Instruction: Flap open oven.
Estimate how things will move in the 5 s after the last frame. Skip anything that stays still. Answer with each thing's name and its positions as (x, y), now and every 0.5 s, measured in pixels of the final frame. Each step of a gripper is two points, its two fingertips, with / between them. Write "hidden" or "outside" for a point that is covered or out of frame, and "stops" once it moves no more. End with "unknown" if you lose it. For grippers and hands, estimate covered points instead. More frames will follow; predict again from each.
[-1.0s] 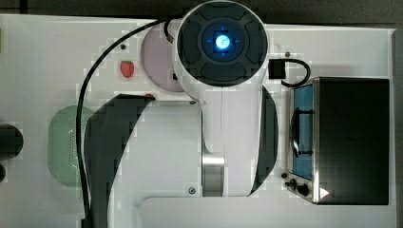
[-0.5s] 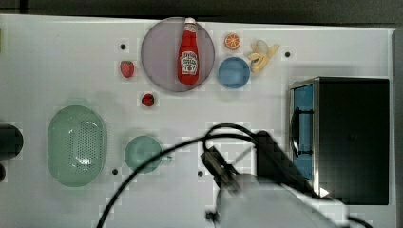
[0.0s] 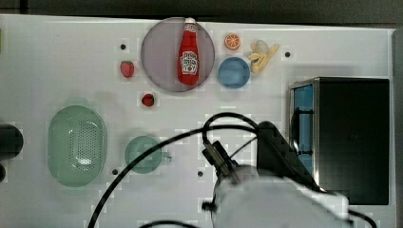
blue oven door with black handle: (303, 132) (303, 132) (303, 132) (303, 132) (303, 132) (303, 132) (303, 132) (303, 132) (289, 132) (272, 131) (267, 130)
gripper: (240, 187)/(222, 161) (243, 179)/(233, 166) (307, 175)/(295, 166) (331, 153)/(318, 149) (327, 137)/(314, 135) (313, 134)/(303, 134) (314, 133)/(304, 132) (309, 132)/(298, 132) (285, 130)/(275, 131) (255, 133)/(247, 134) (247, 132)/(239, 133)

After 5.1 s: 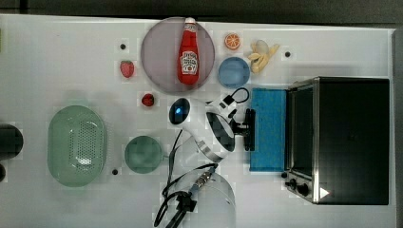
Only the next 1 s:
gripper: (246, 132)/(238, 132) (232, 114)/(223, 110) (237, 108)/(226, 98)

